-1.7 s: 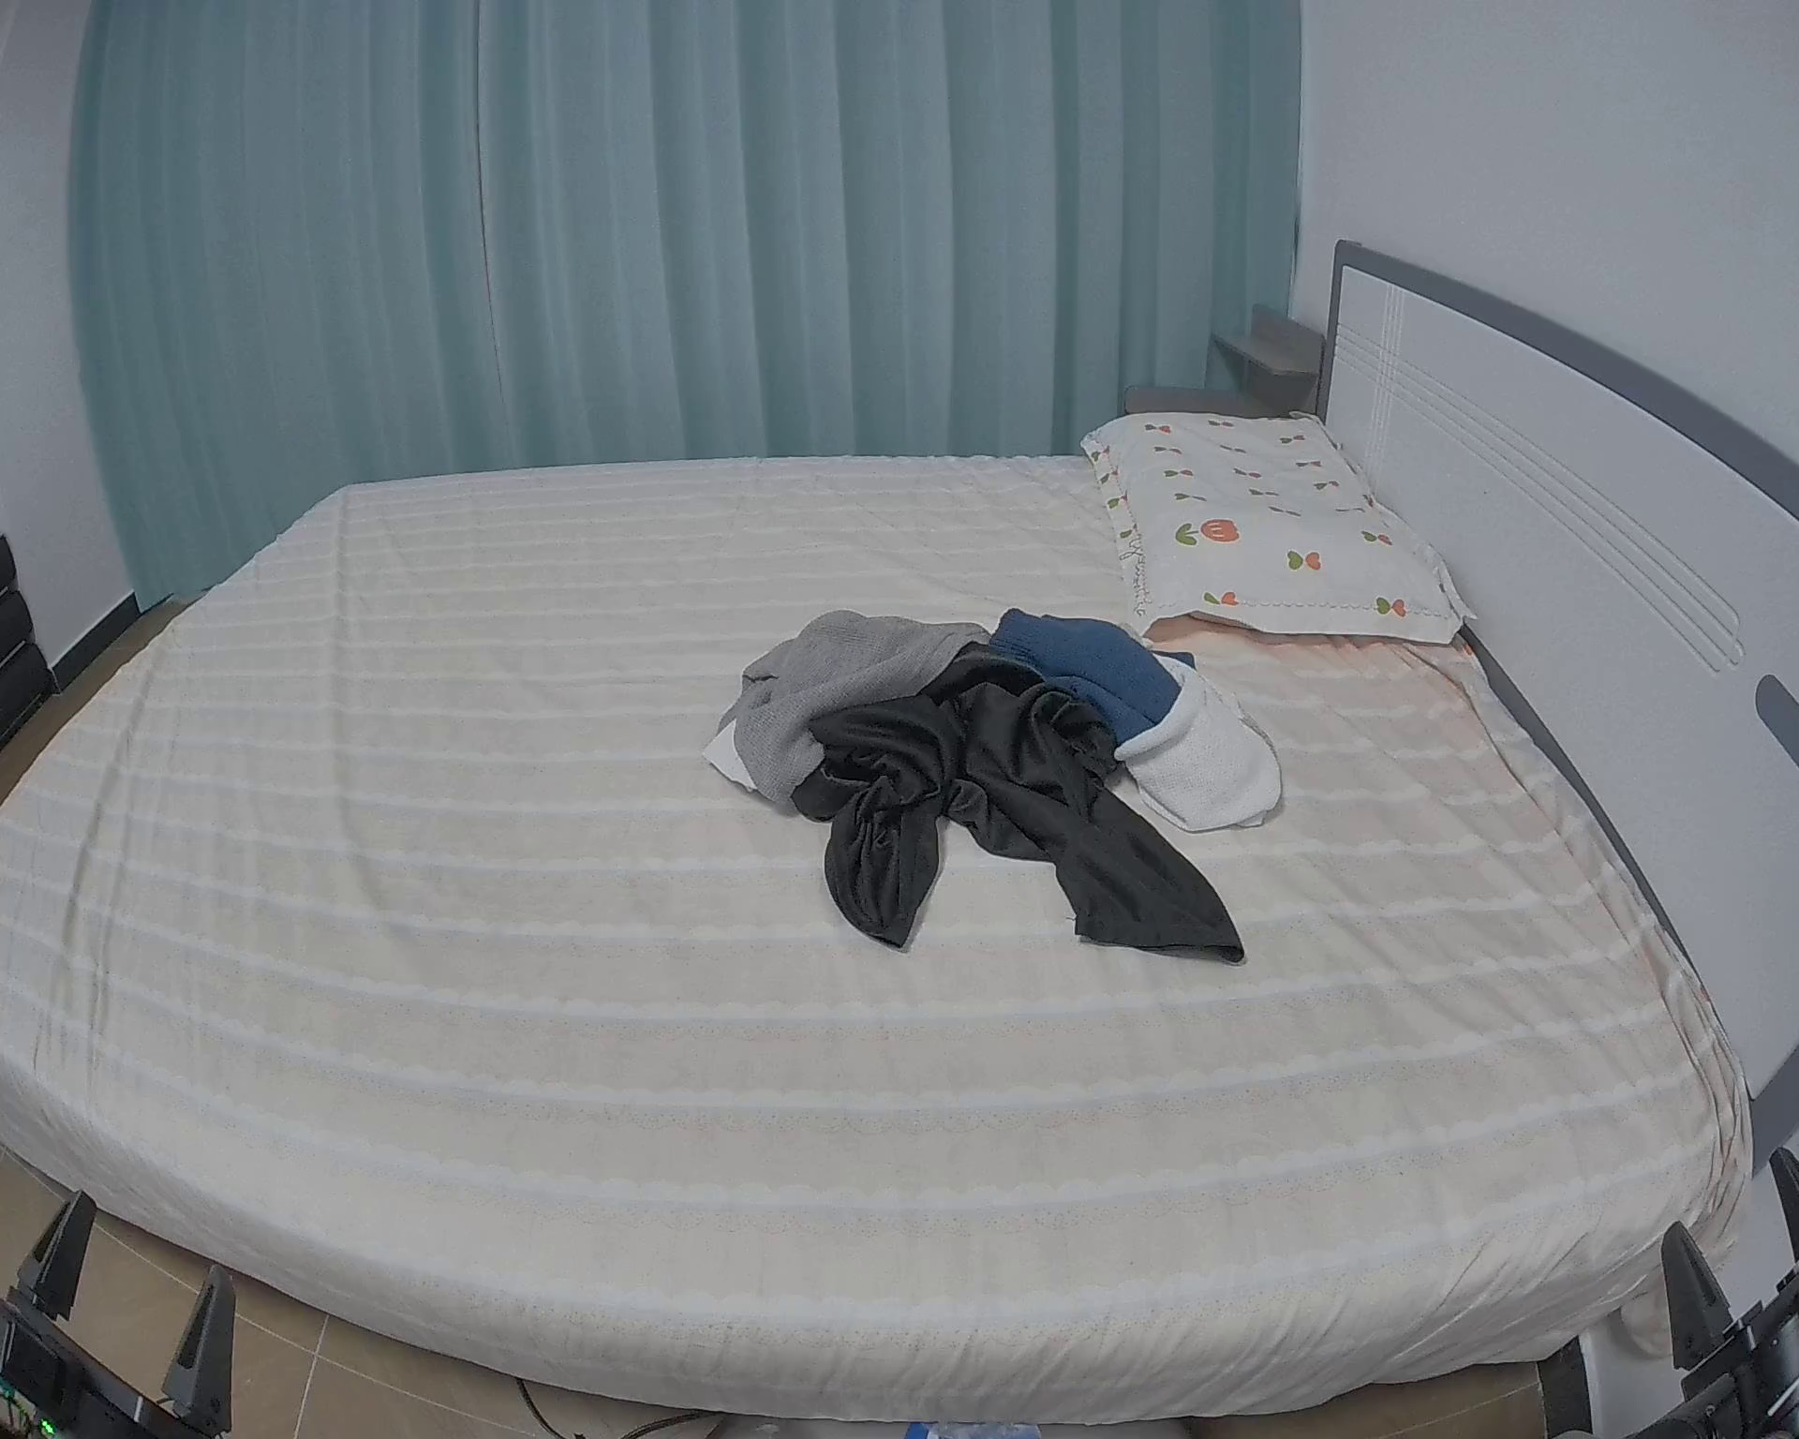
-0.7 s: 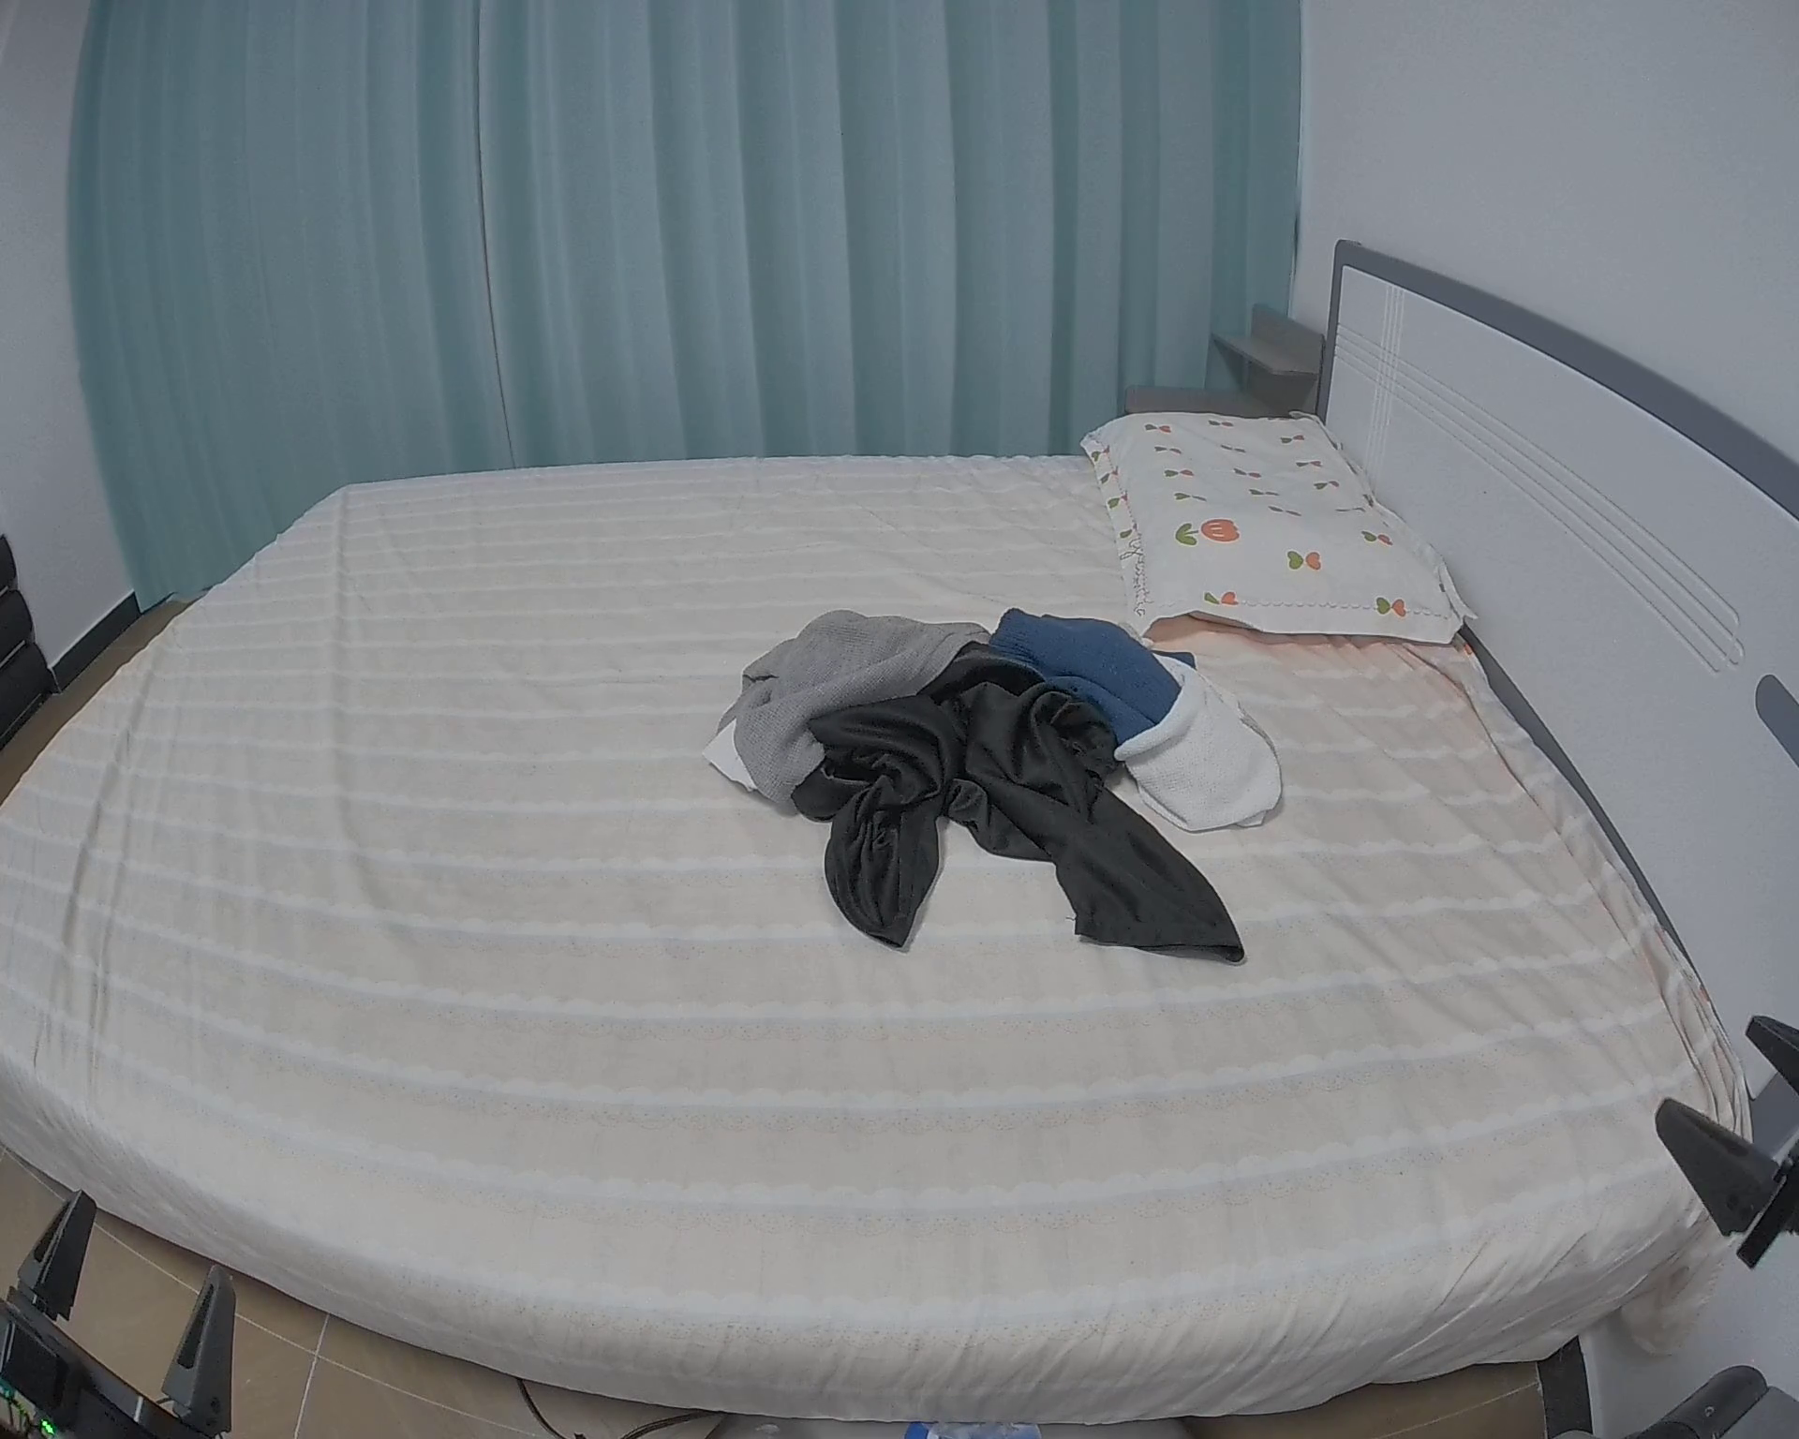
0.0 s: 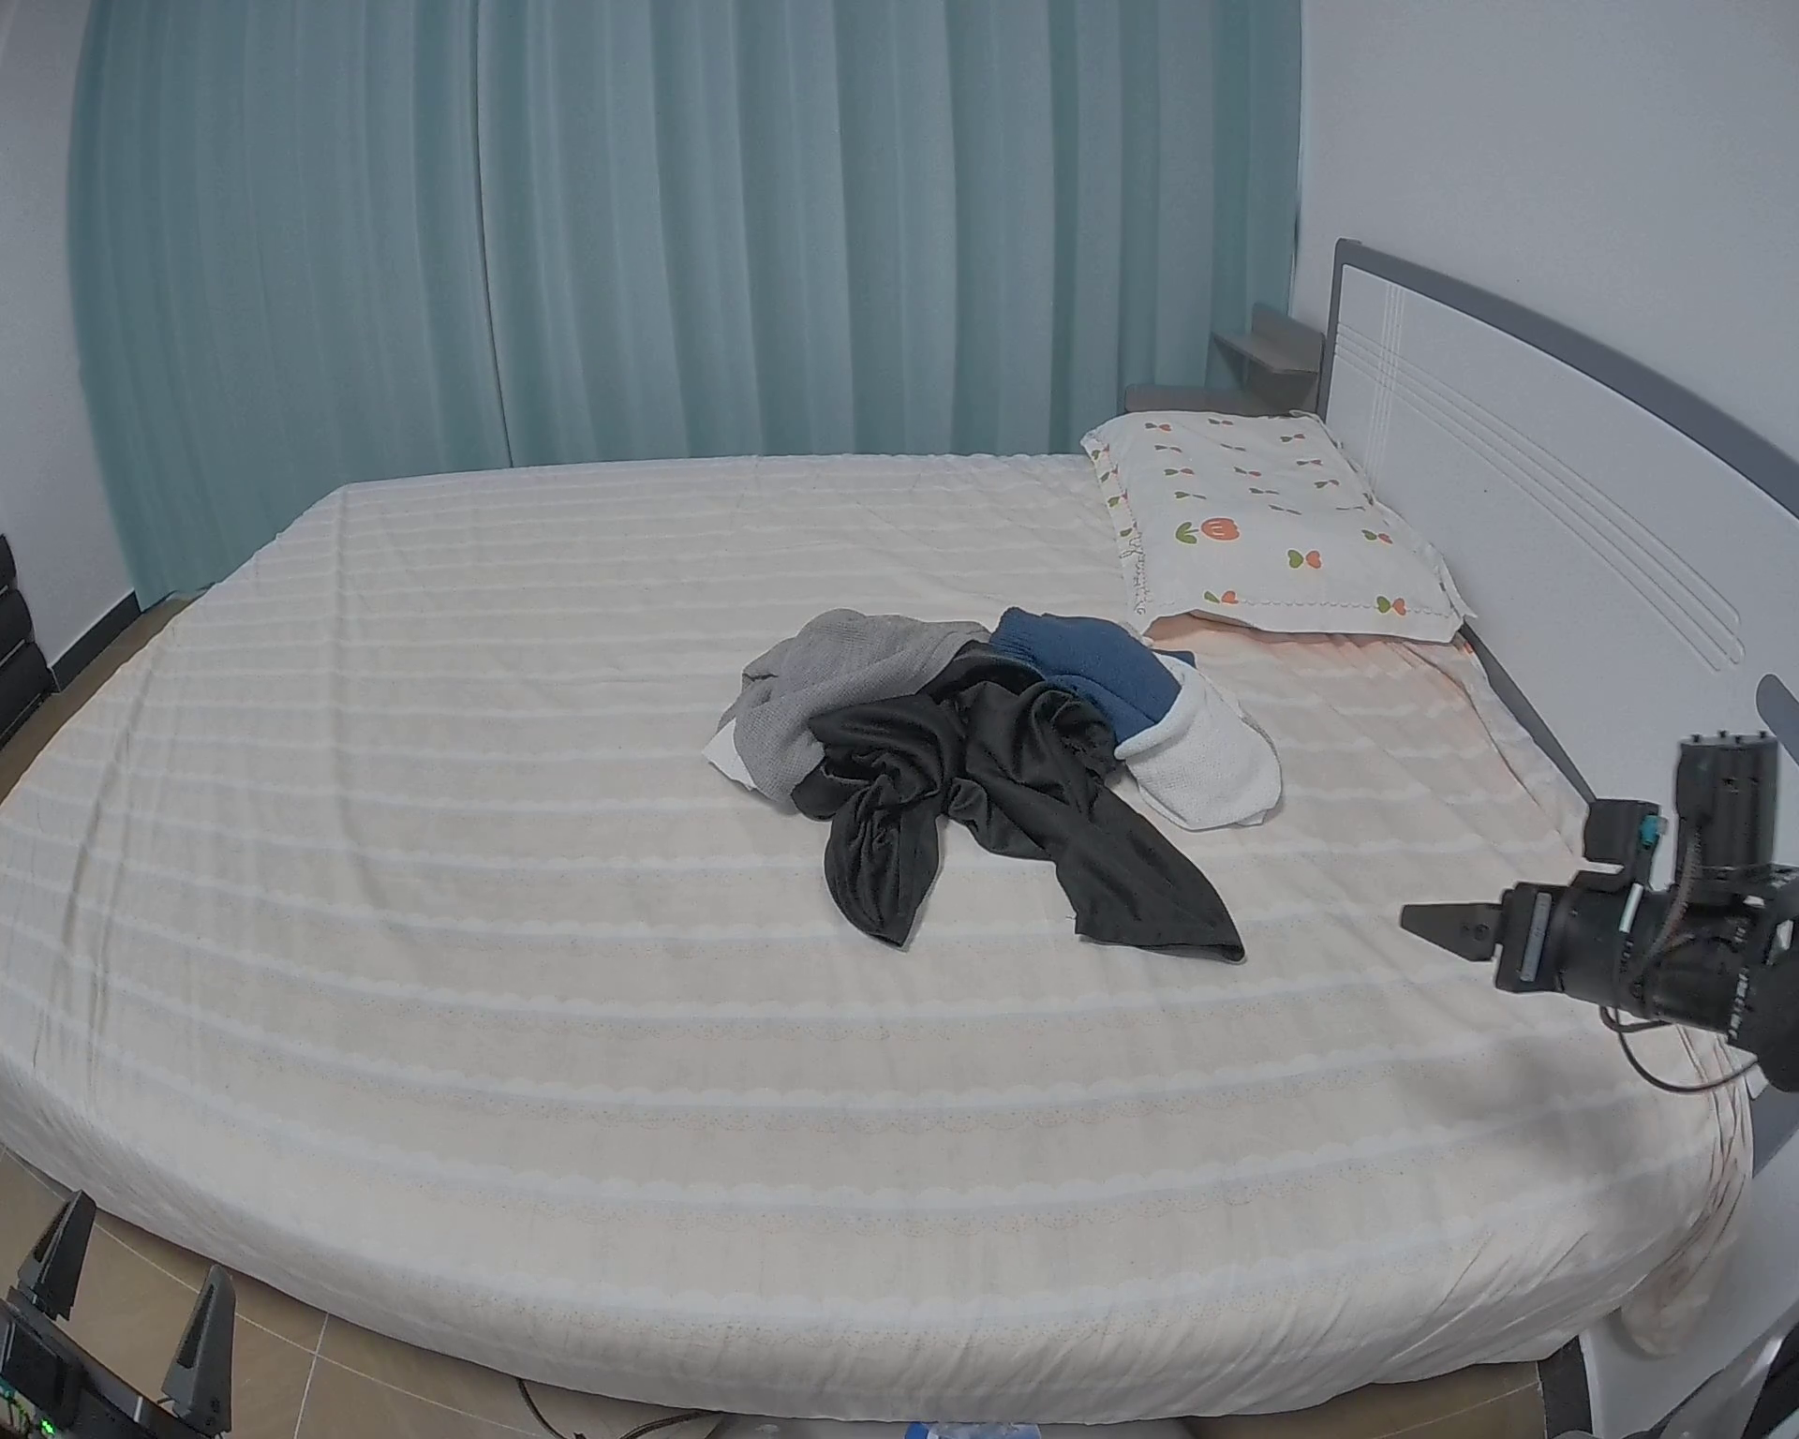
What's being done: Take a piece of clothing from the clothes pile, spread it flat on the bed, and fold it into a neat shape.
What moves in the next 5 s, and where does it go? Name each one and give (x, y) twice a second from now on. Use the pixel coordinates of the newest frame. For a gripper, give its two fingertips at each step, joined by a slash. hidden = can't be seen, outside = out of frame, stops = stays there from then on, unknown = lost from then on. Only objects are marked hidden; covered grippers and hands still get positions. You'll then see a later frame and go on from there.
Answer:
black T-shirt: (995, 790) (995, 790) (995, 790) (993, 785) (997, 791) (1009, 802) (1061, 778) (1121, 745) (1121, 751) (1128, 755) (1140, 759)
robot's left gripper: (92, 1199)/(221, 1273) (92, 1199)/(221, 1273) (92, 1199)/(221, 1273) (92, 1199)/(221, 1273) (92, 1199)/(221, 1273) (92, 1199)/(221, 1273) (61, 1166)/(185, 1246) (62, 939)/(171, 1007) (397, 937)/(537, 985) (710, 968)/(855, 999) (843, 950)/(983, 966)
robot's right gripper: (1391, 896)/(1491, 906) (1211, 861)/(1309, 891) (1141, 887)/(1231, 913) (1211, 868)/(1219, 869) (1202, 827)/(1209, 832) (1176, 734)/(1181, 743) (1197, 483)/(1202, 493) (1243, 397)/(1248, 408) (1242, 397)/(1246, 408) (1226, 383)/(1231, 393) (1239, 341)/(1244, 352)

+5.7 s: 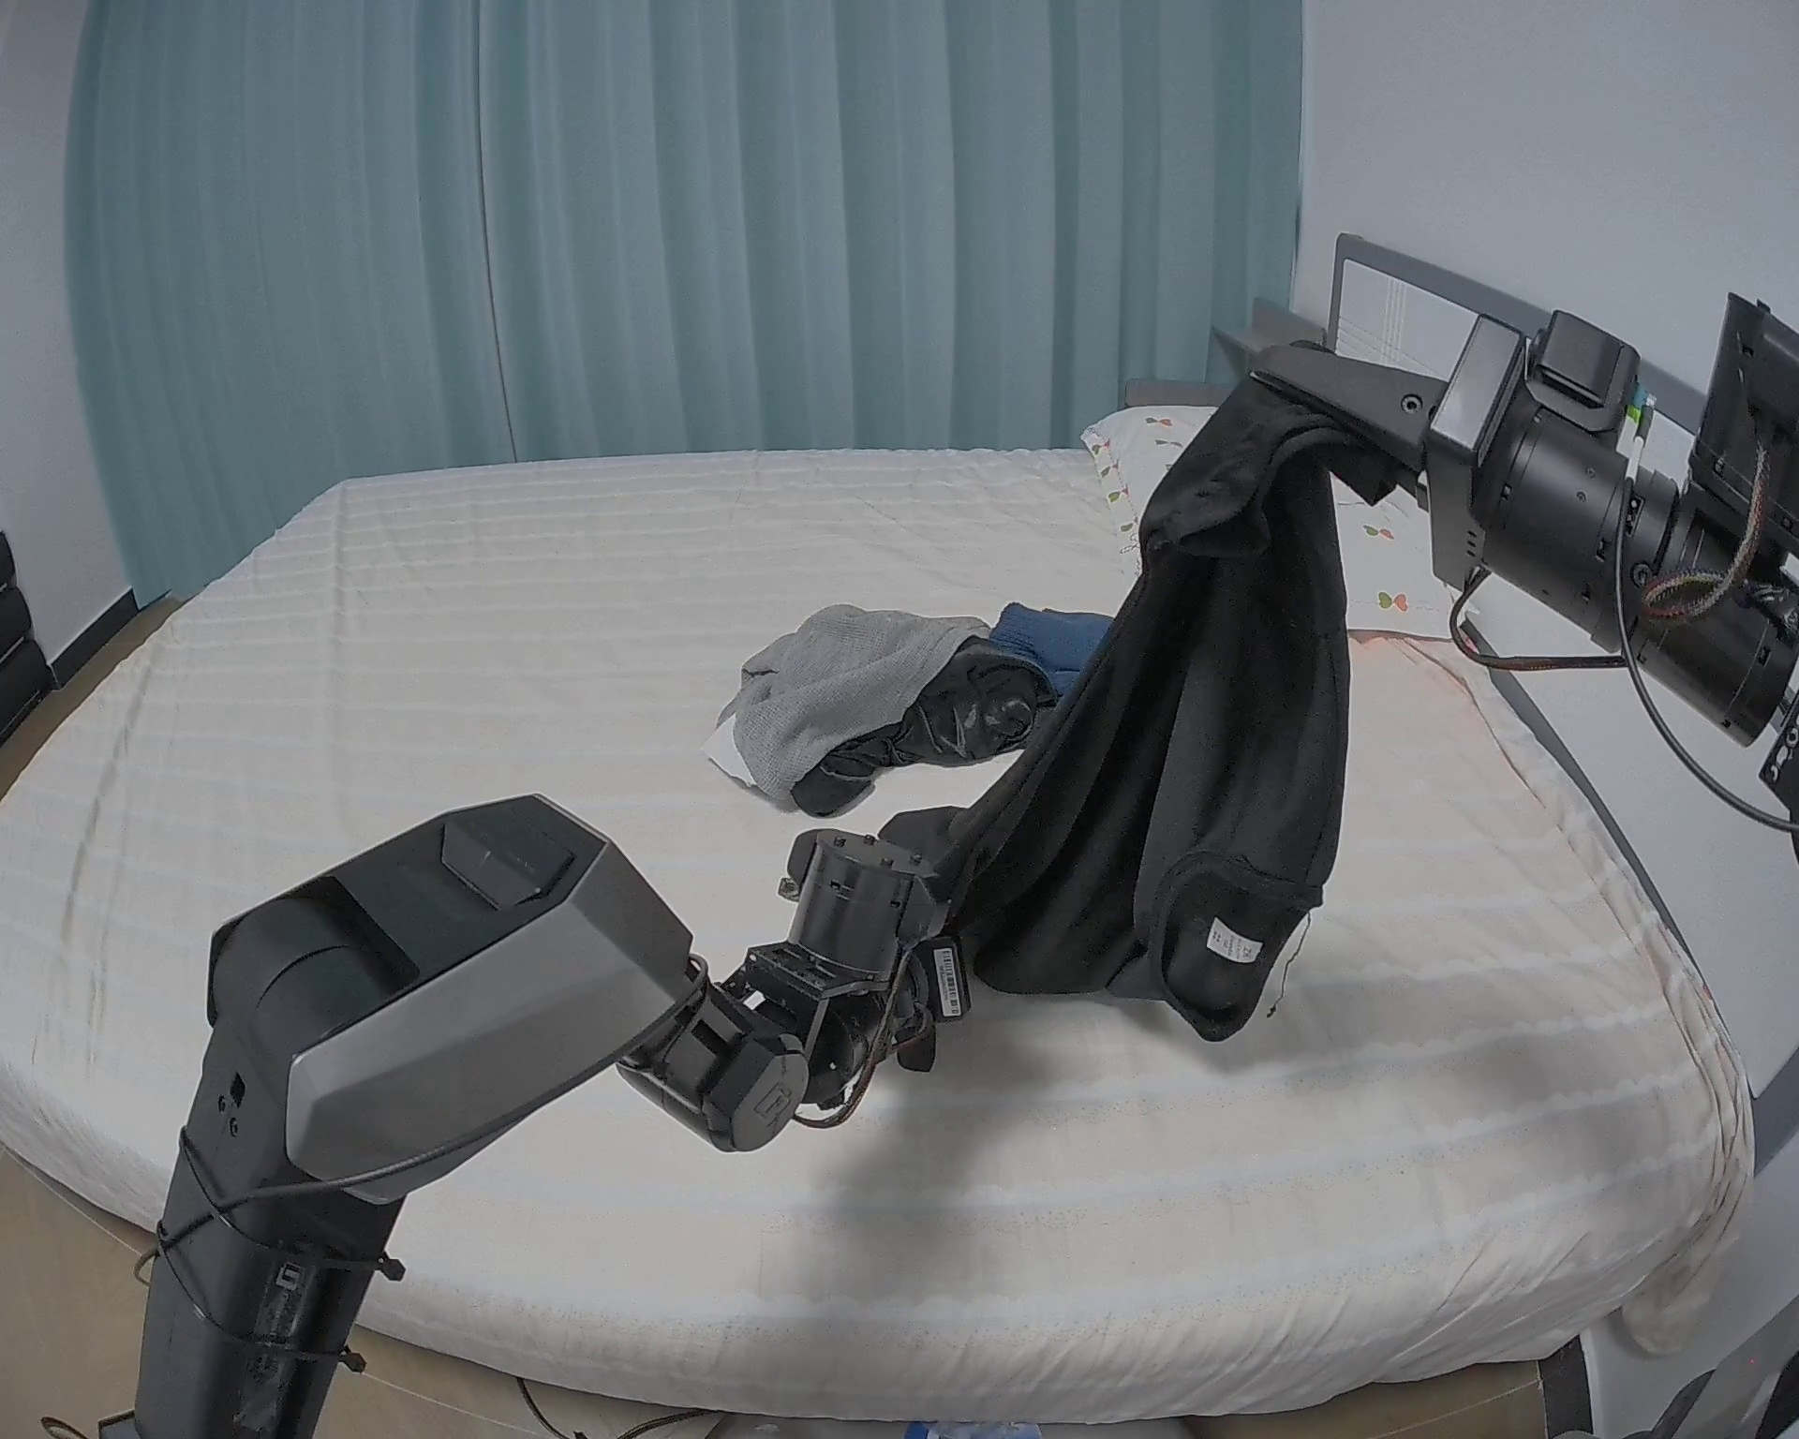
black T-shirt: (1155, 764) (1151, 851) (1071, 885) (1029, 944) (1008, 943) (987, 942) (998, 919) (1006, 902) (1012, 908) stops
robot's left gripper: (901, 952)/(920, 950) (880, 830)/(890, 826) (725, 756)/(735, 748) (741, 838)/(749, 829) (735, 872)/(742, 863) (710, 846)/(717, 837) (671, 801)/(677, 791) (651, 778)/(657, 768) (633, 761)/(639, 751) (620, 752)/(626, 741) (618, 759)/(624, 749)
robot's right gripper: (1282, 349)/(1286, 360) (1292, 501)/(1297, 510) (1288, 586)/(1293, 594) (1254, 705)/(1259, 712) (1231, 744)/(1236, 751) (1226, 755)/(1231, 762) (1263, 715)/(1268, 723) (1273, 684)/(1279, 693) (1273, 678)/(1278, 686) (1280, 657)/(1285, 665) (1278, 660)/(1283, 668)

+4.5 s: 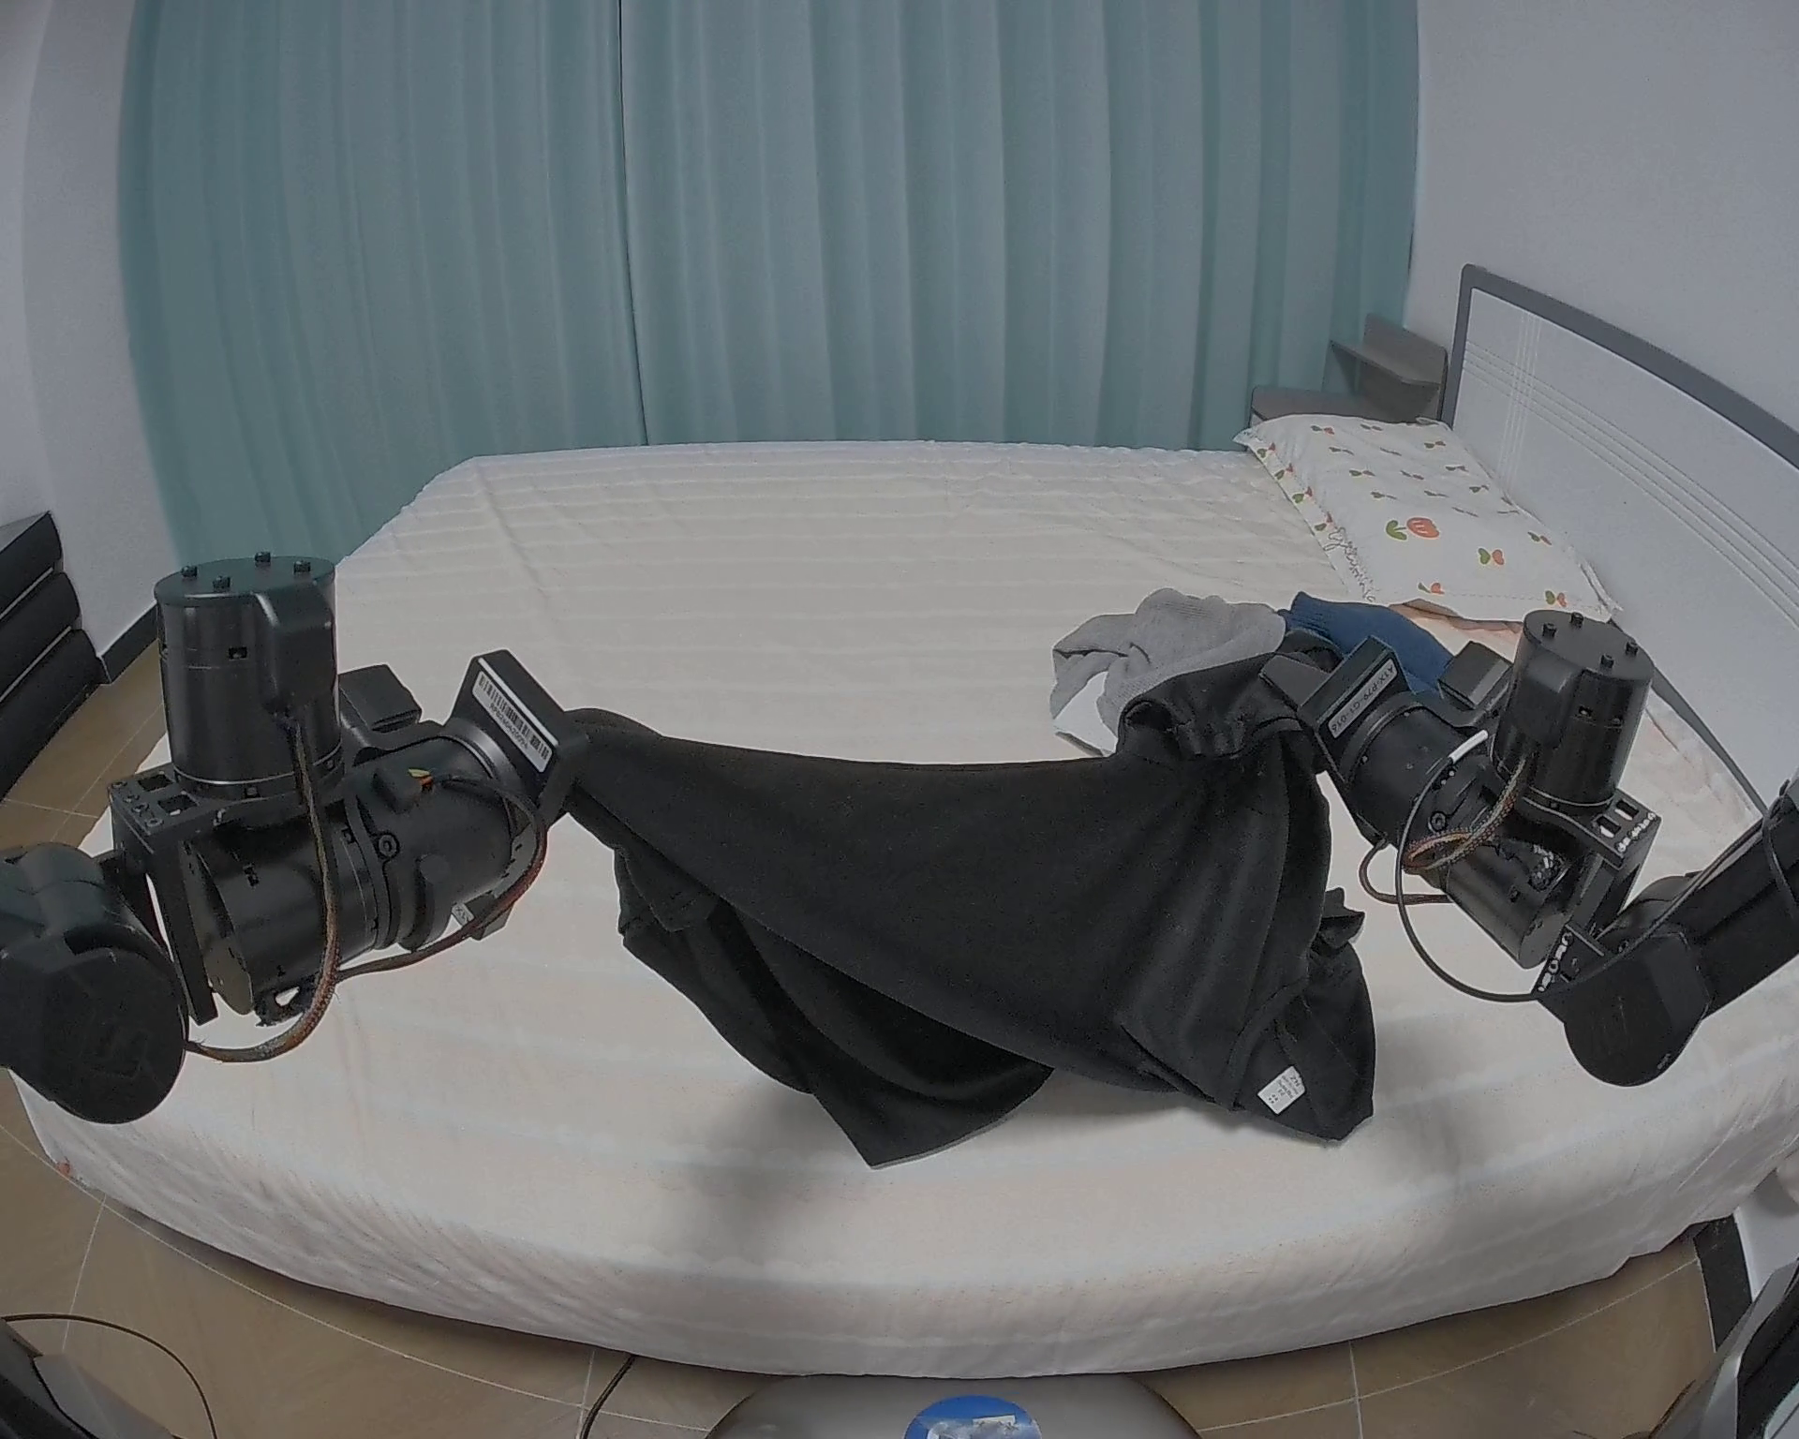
black T-shirt: (1012, 911) (1016, 918) (1020, 925) (1020, 924) (1000, 860) (1000, 695) (1042, 700) (1023, 818) (1013, 939) (1012, 1001) (1012, 1029)
robot's left gripper: (620, 752)/(626, 741) (618, 759)/(624, 749) (620, 767)/(626, 757) (623, 788)/(629, 778) (556, 743)/(563, 732) (441, 486)/(447, 471) (522, 521)/(528, 509) (620, 655)/(626, 646) (687, 760)/(692, 753) (674, 877)/(746, 781) (633, 880)/(704, 786)
robot's right gripper: (1280, 657)/(1285, 665) (1278, 660)/(1283, 668) (1274, 670)/(1279, 679) (1274, 670)/(1279, 679) (1363, 568)/(1368, 579) (1568, 125)/(1572, 140) (1432, 183)/(1438, 195) (1312, 333)/(1318, 342) (1234, 584)/(1240, 591) (1200, 709)/(1274, 776) (1281, 703)/(1347, 783)

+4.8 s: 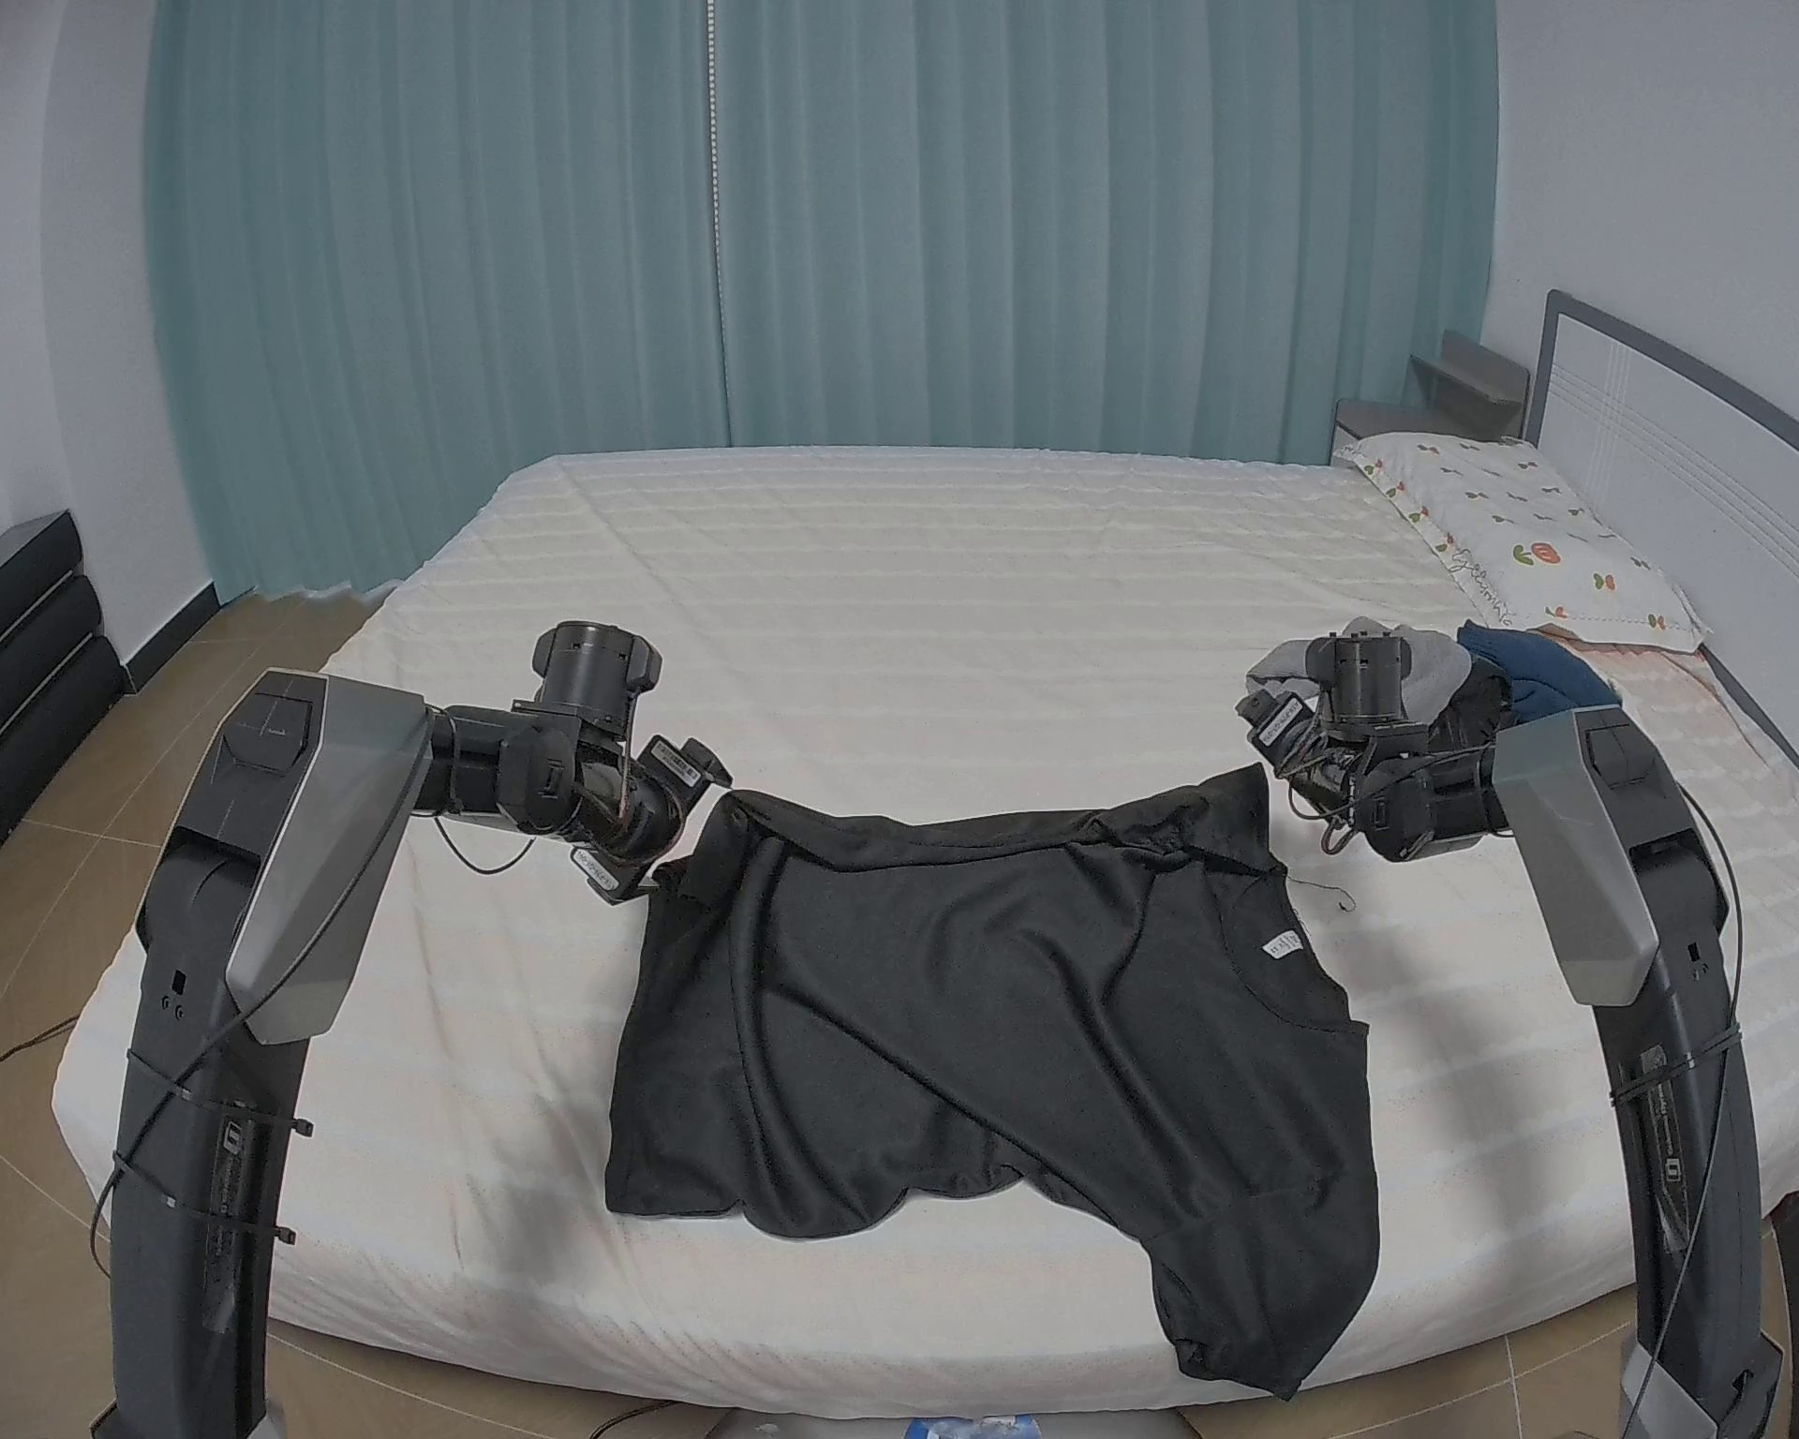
robot's left gripper: (646, 880)/(716, 785) (631, 872)/(708, 784) (674, 880)/(746, 814) (688, 831)/(692, 827) (609, 714)/(613, 709) (599, 767)/(603, 762) (598, 873)/(602, 867) (584, 905)/(587, 898) (581, 920)/(584, 913) (597, 946)/(600, 939) (601, 963)/(604, 956)
robot's right gripper: (1256, 696)/(1324, 772) (1286, 773)/(1350, 858) (1308, 808)/(1355, 908) (1319, 802)/(1363, 907) (1320, 805)/(1364, 910) (1300, 796)/(1347, 897) (1223, 795)/(1287, 882) (1218, 790)/(1264, 851) (1254, 737)/(1257, 742) (1233, 715)/(1237, 720) (1215, 756)/(1278, 819)

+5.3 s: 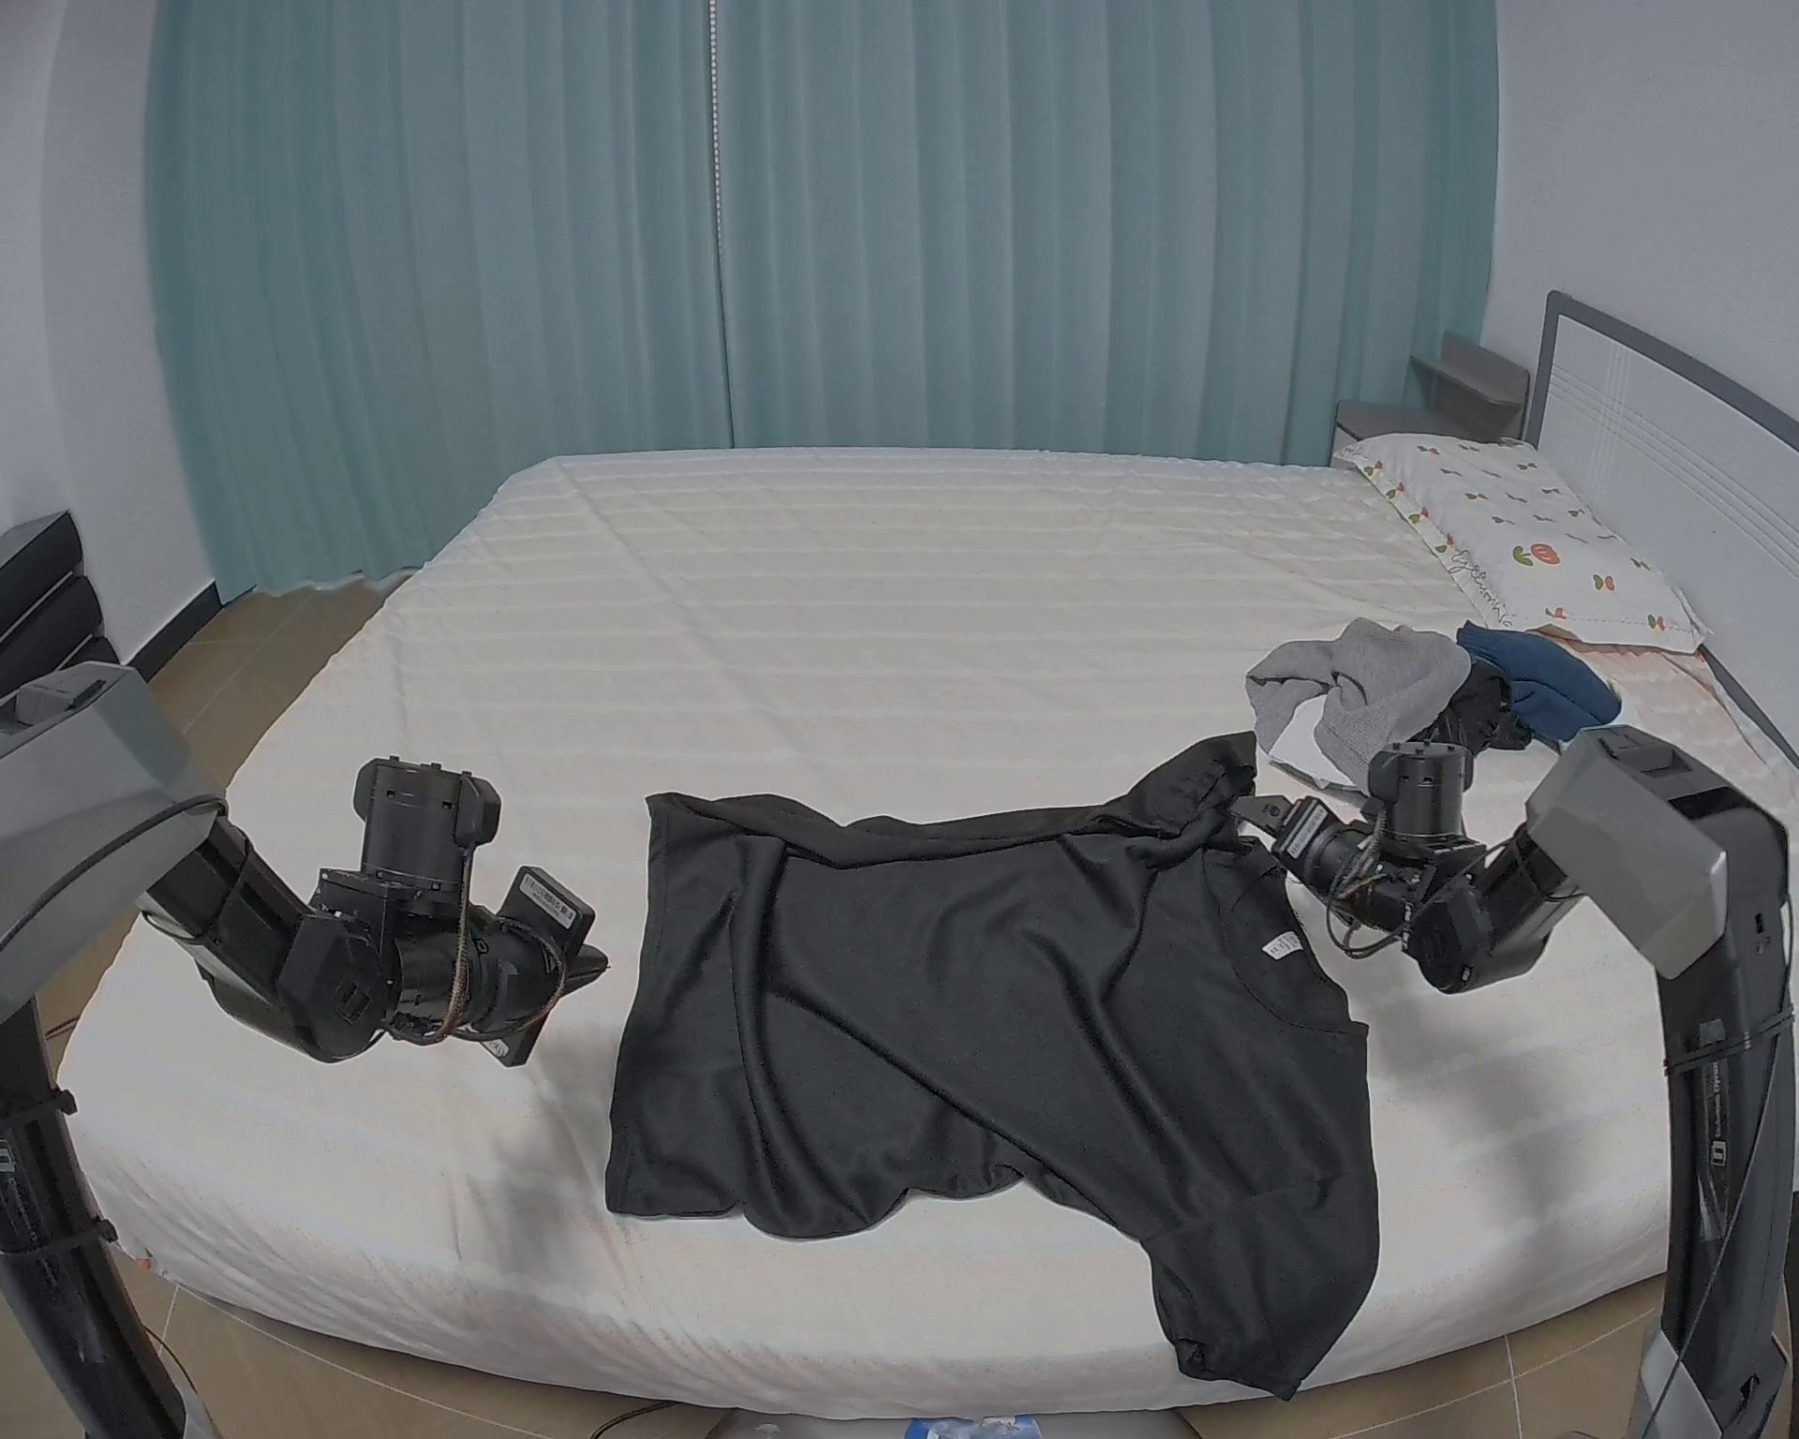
black T-shirt: (1009, 1020) (1009, 1020) (1006, 992) (1002, 946) (1000, 936) (997, 936) (994, 936) (990, 937) (987, 943) (991, 965) (995, 990)
robot's left gripper: (600, 971)/(604, 965) (592, 1095)/(662, 976) (591, 1127)/(666, 1009) (589, 1115)/(667, 1007) (613, 1095)/(699, 1001) (659, 1066)/(671, 1055) (611, 1085)/(616, 1080) (554, 1093)/(559, 1089) (540, 1090)/(546, 1086) (509, 1154)/(516, 1151) (513, 1167)/(539, 1156)
robot's right gripper: (1253, 804)/(1319, 871) (1320, 869)/(1374, 958) (1334, 920)/(1385, 1013) (1325, 926)/(1378, 1018) (1321, 924)/(1374, 1016) (1321, 928)/(1374, 1020) (1312, 1002)/(1384, 1068) (1276, 1060)/(1355, 1110) (1322, 1095)/(1328, 1098) (1392, 1100)/(1396, 1101) (1384, 1119)/(1395, 1122)

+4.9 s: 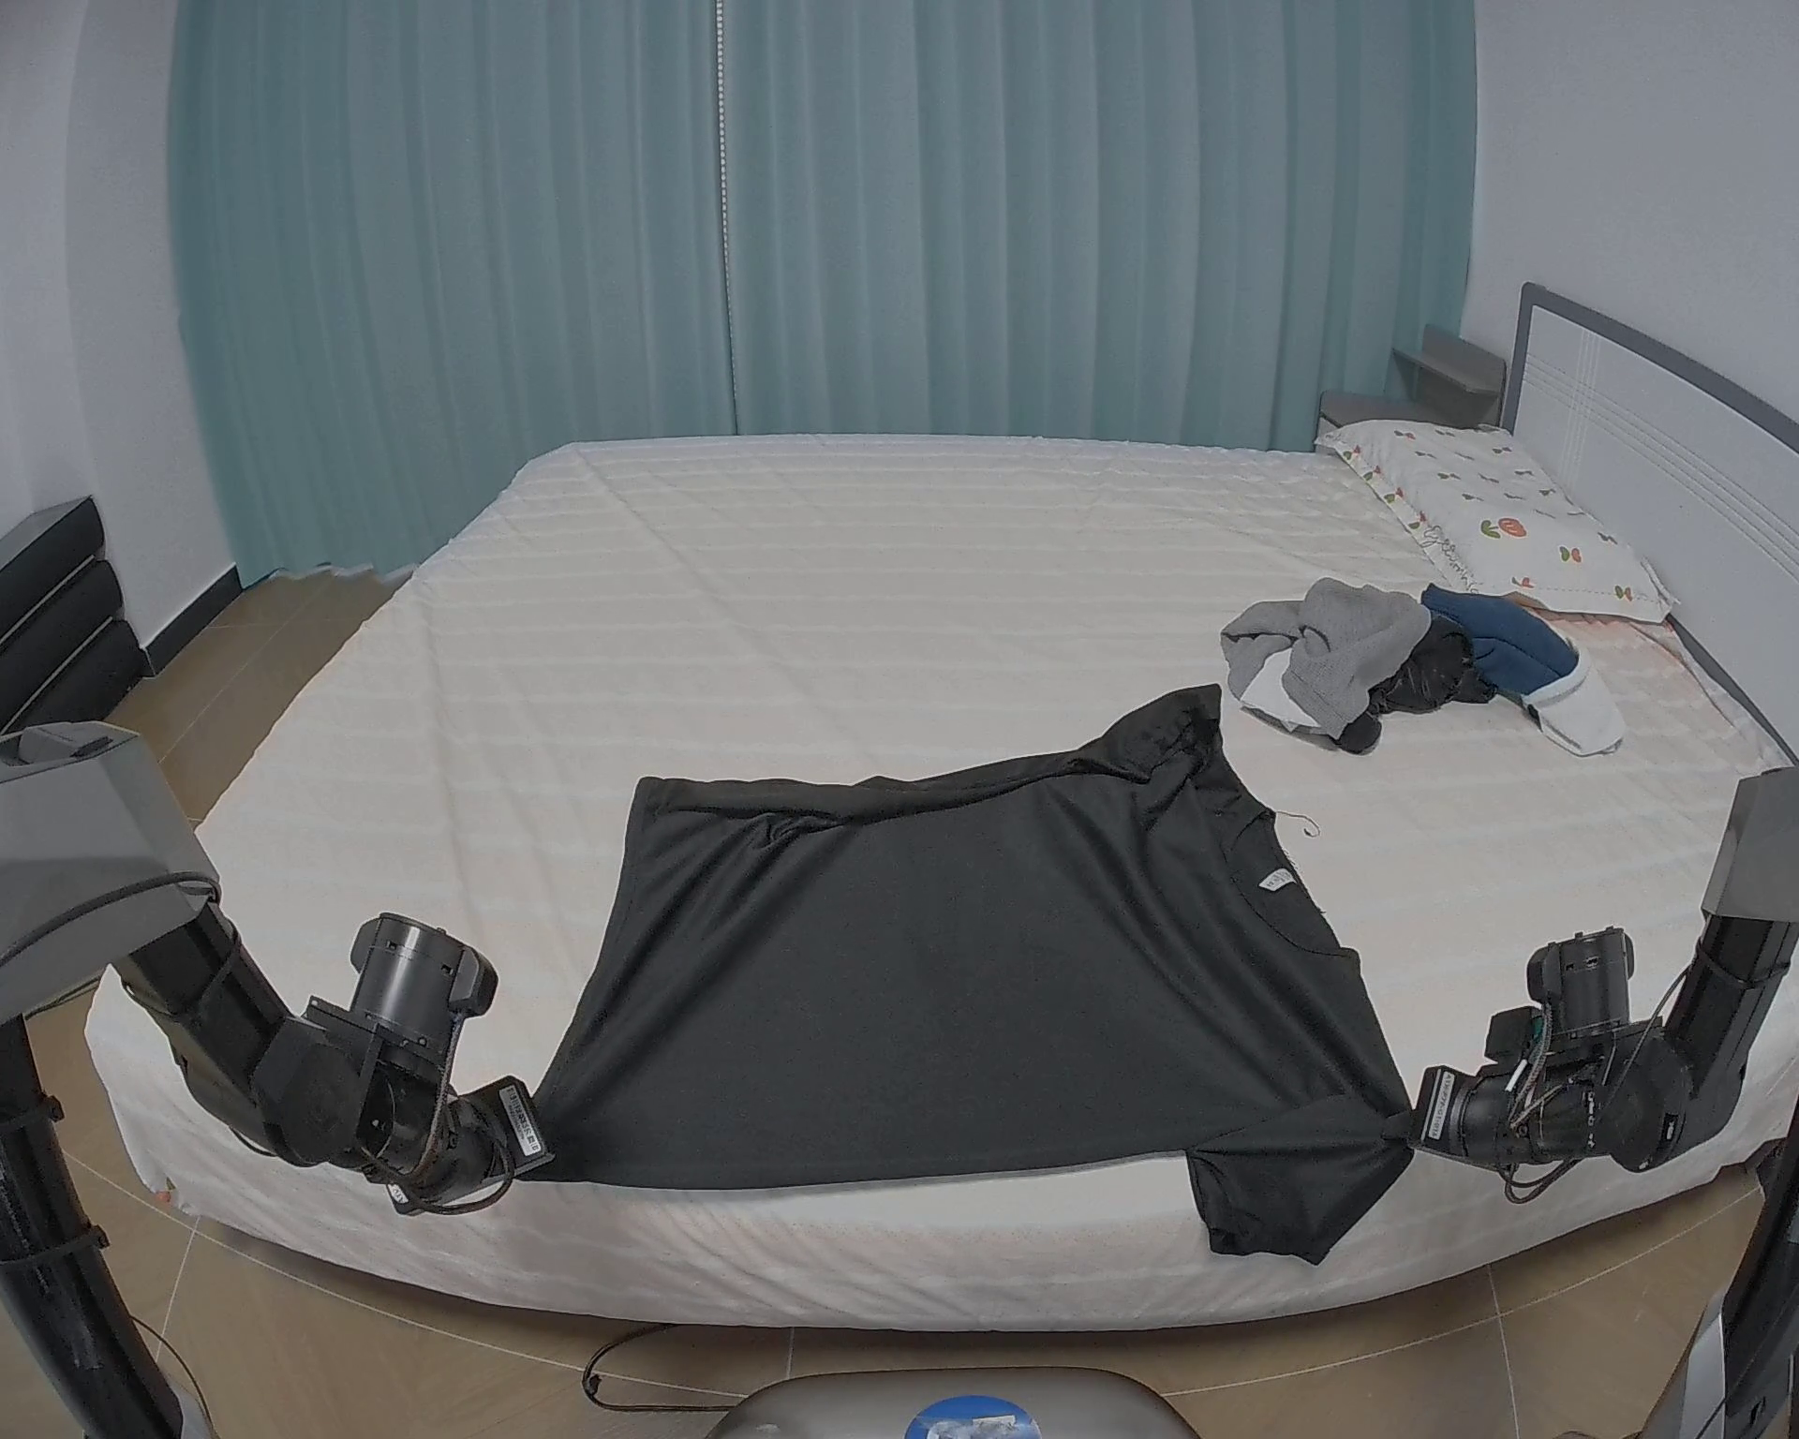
black T-shirt: (995, 989) (995, 992) (995, 992) (981, 1003) (967, 1015) (964, 1049) (964, 1051) (964, 1051) (964, 1051) (956, 1040) (948, 1029)
robot's left gripper: (512, 1163)/(520, 1160) (482, 1175)/(594, 1119) (507, 1139)/(606, 1059) (517, 1121)/(613, 1034) (510, 1100)/(599, 1007) (504, 1014)/(584, 914) (547, 848)/(617, 750) (569, 847)/(631, 761) (583, 871)/(646, 790) (593, 810)/(597, 806) (563, 758)/(566, 754)
robot's right gripper: (1392, 1117)/(1397, 1119) (1351, 1072)/(1437, 1104) (1362, 1018)/(1443, 1063) (1357, 1018)/(1437, 1063) (1345, 1020)/(1424, 1069) (1327, 1013)/(1401, 1076) (1313, 1005)/(1379, 1079) (1309, 996)/(1373, 1071) stops

